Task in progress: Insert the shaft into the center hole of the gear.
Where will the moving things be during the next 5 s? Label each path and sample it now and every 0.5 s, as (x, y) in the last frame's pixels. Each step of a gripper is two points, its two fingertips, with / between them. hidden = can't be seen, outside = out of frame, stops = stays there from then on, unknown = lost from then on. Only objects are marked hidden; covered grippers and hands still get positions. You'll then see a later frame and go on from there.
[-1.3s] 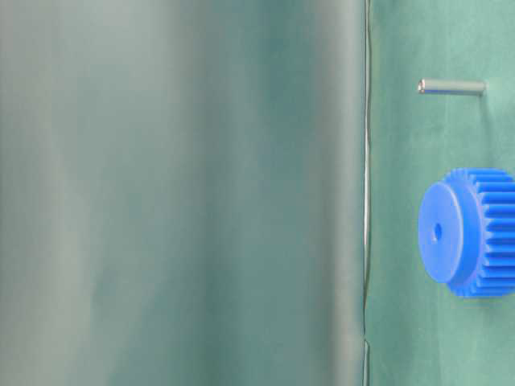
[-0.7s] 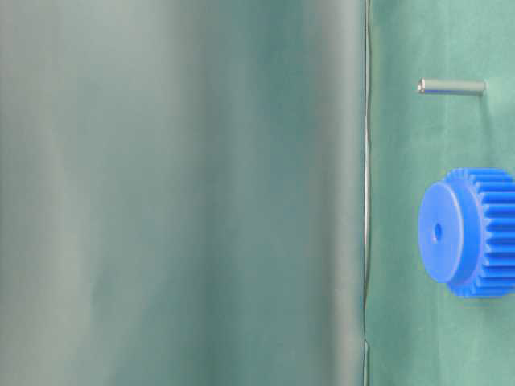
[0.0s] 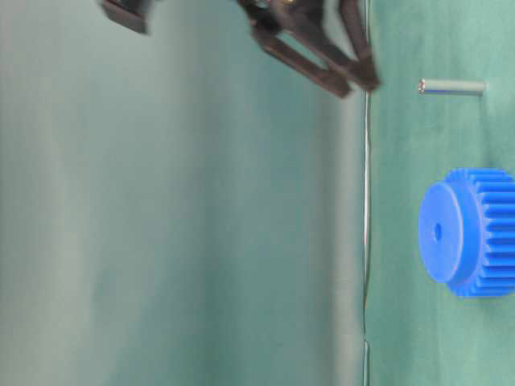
metal shaft: (452, 87) (452, 87) (450, 87) (419, 92) (369, 131) (367, 201) (383, 236) (406, 236) (406, 231) (406, 226) (393, 228)
black robot gripper: (373, 87)/(344, 94) (430, 91)/(397, 95) (435, 93)/(415, 96) (398, 97)/(389, 100) (346, 136)/(339, 139) (342, 206)/(336, 208) (359, 244)/(353, 245) (384, 248)/(378, 249) (384, 243)/(379, 244) (385, 239)/(379, 240) (370, 239)/(365, 241)

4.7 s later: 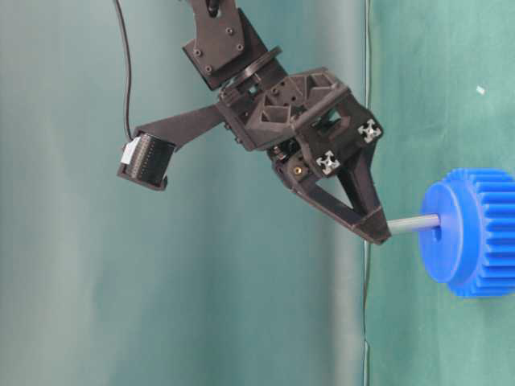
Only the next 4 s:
metal shaft: (406, 225) (383, 231) (404, 240) (405, 241) (401, 233) (388, 236) (425, 234) hidden hidden
black robot gripper: (385, 238)/(379, 240) (360, 240)/(355, 242) (382, 254)/(377, 254) (383, 256)/(378, 256) (380, 244)/(375, 244) (365, 247)/(360, 247) (403, 245)/(398, 246) (423, 247)/(403, 242) (442, 248)/(409, 237)

